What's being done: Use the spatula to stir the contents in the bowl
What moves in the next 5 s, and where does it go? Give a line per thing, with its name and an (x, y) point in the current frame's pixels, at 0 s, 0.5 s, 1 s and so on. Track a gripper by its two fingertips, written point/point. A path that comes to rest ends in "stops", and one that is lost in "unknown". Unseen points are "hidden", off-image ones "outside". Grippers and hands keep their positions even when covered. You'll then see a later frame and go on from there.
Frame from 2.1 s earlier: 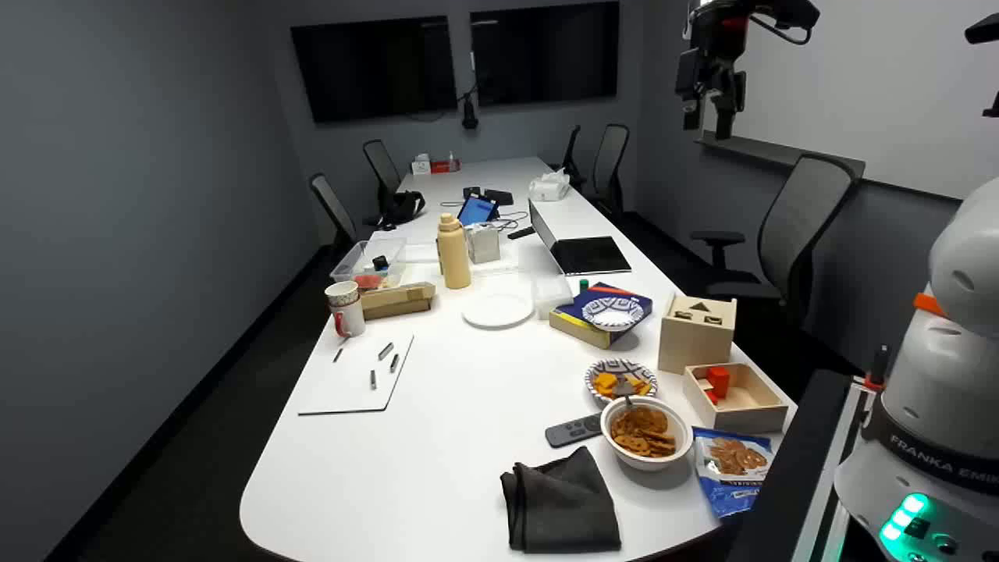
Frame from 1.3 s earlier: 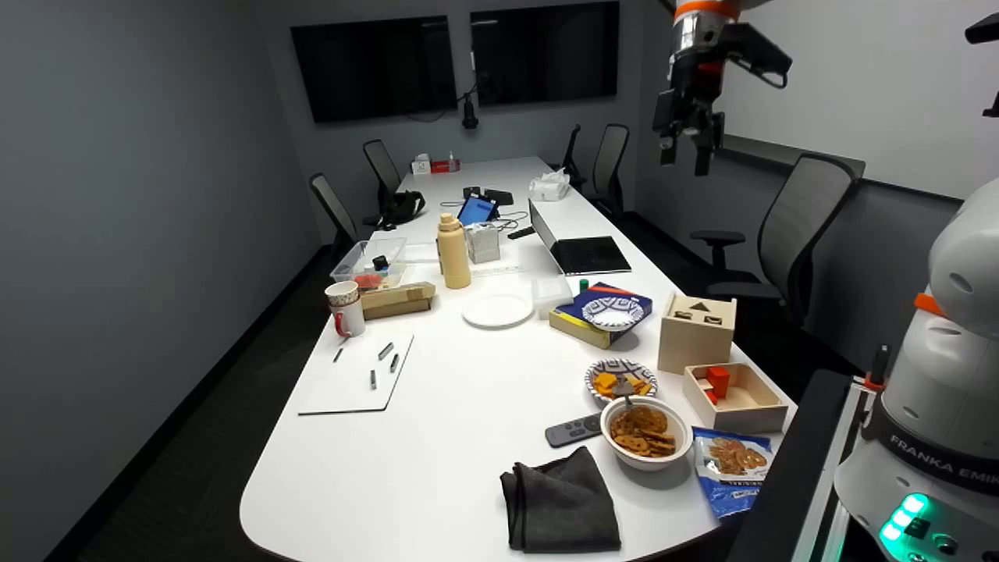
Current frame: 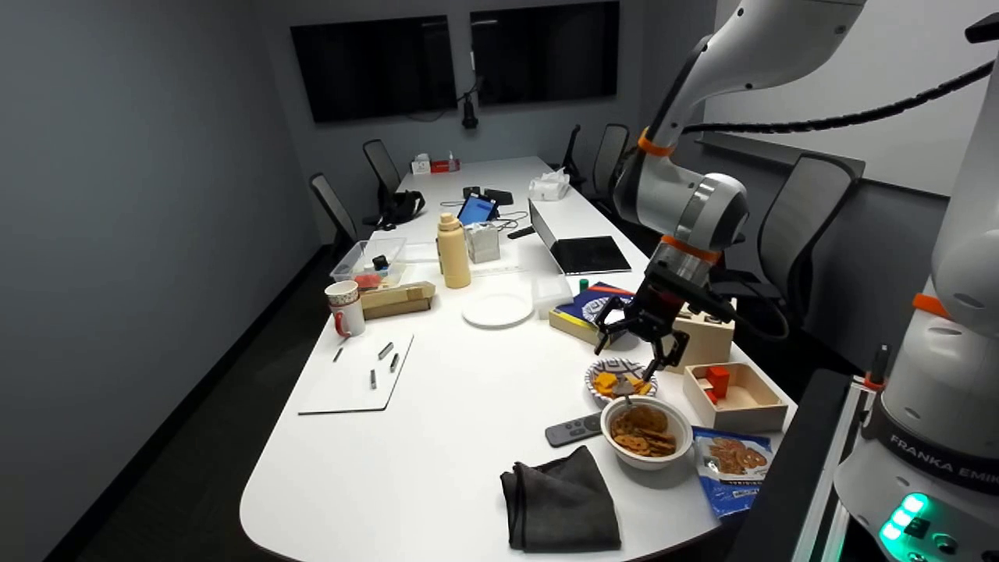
metal spatula: (626, 395) (626, 395) (626, 395) (626, 395) (626, 395) (626, 395) (627, 396) (627, 396) (637, 397) (649, 384) (656, 342)
gripper: (643, 381)/(598, 357) (649, 399)/(607, 370) (657, 410)/(614, 382) (649, 419)/(607, 390) (642, 426)/(602, 397) (630, 425)/(608, 409) (621, 418)/(619, 417) (621, 418)/(620, 417) (641, 416)/(639, 415) (676, 405)/(674, 405) (689, 334)/(687, 334)

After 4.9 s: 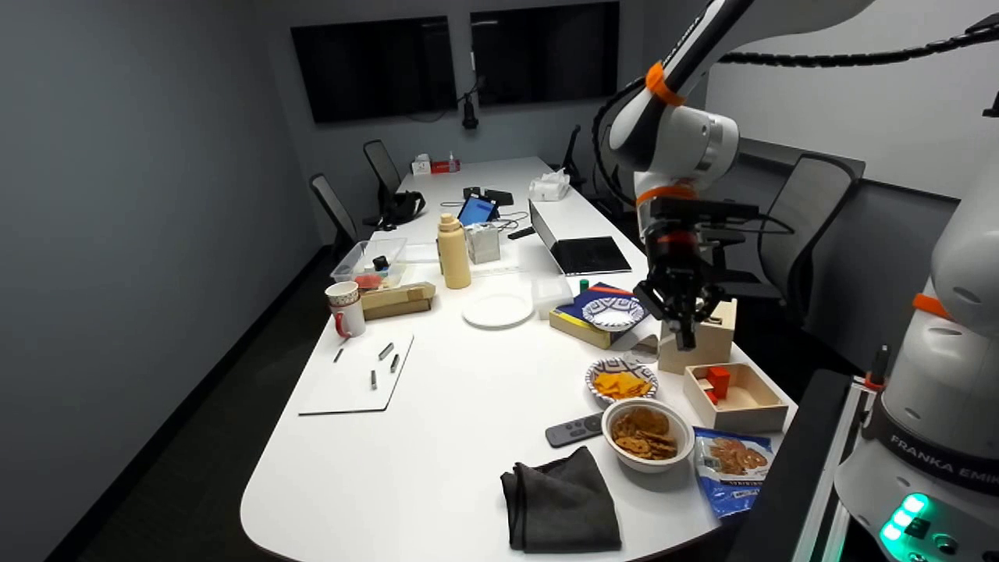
metal spatula: (657, 340) (653, 345) (654, 395) (658, 409) (670, 415) (677, 414) (661, 411) (654, 411) (664, 410) (654, 409) (645, 412)
white bowl of pretzels: (648, 434) (648, 434) (648, 434) (648, 436) (654, 440) (672, 438) (666, 436) (659, 435) (668, 431) (662, 426) (648, 424)
blue pretzel bag: (734, 471) (734, 471) (734, 471) (734, 471) (737, 471) (745, 473) (744, 473) (744, 472) (748, 474) (754, 478) (755, 479)
gripper: (690, 350)/(688, 350) (686, 339)/(684, 338) (692, 381)/(690, 381) (690, 400)/(687, 400) (698, 395)/(696, 395) (697, 391)/(695, 391) (676, 396)/(674, 397) (676, 394)/(674, 394) (681, 393)/(679, 394) (668, 399)/(665, 399) (657, 401)/(655, 401)

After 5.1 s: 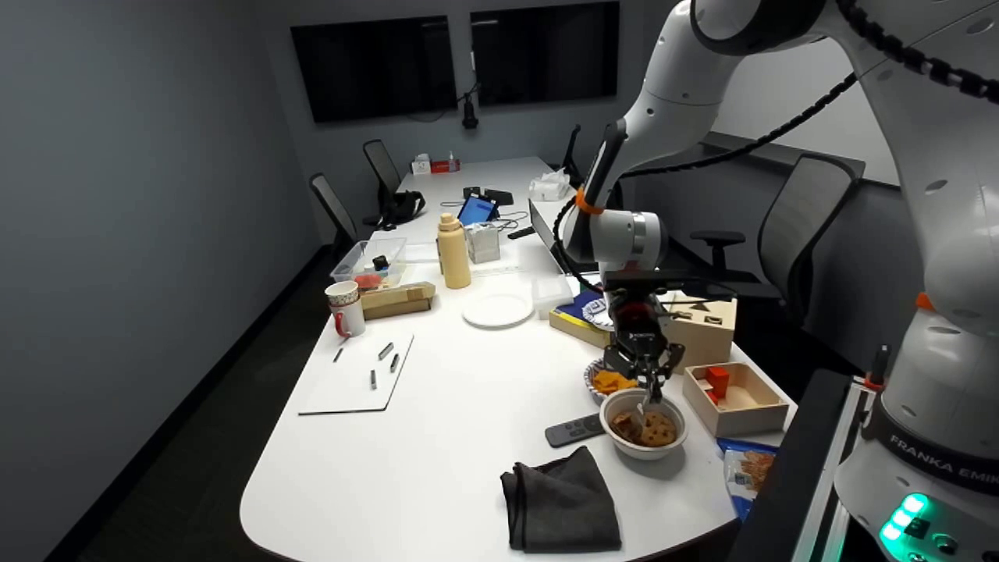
metal spatula: (643, 414) (658, 411) (649, 409) (639, 406) (647, 407) (659, 409) (664, 410) (658, 409) (651, 408) (657, 410) (649, 400)
white bowl of pretzels: (643, 423) (656, 420) (650, 419) (643, 417) (641, 419) (640, 423) (641, 427) (642, 434) stops

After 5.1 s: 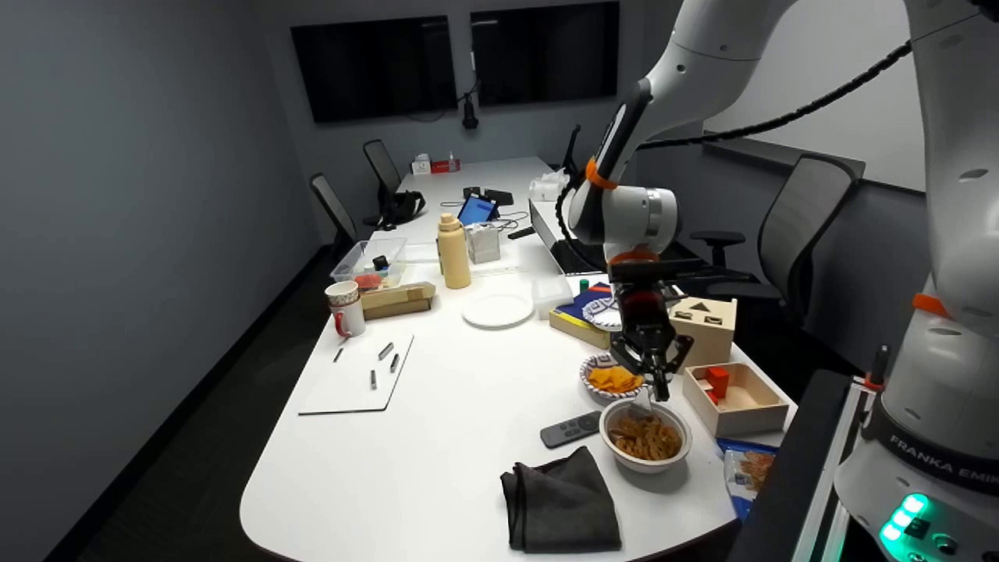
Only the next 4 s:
metal spatula: (646, 397) (643, 381) (637, 376) (639, 385) (640, 396) (634, 394) stops
gripper: (667, 399)/(665, 399) (658, 388)/(656, 388) (649, 388)/(646, 388) (653, 400)/(650, 401) (656, 417)/(654, 417) (649, 412)/(647, 413) (642, 405)/(640, 406) (642, 398)/(640, 399) (649, 398)/(633, 401)

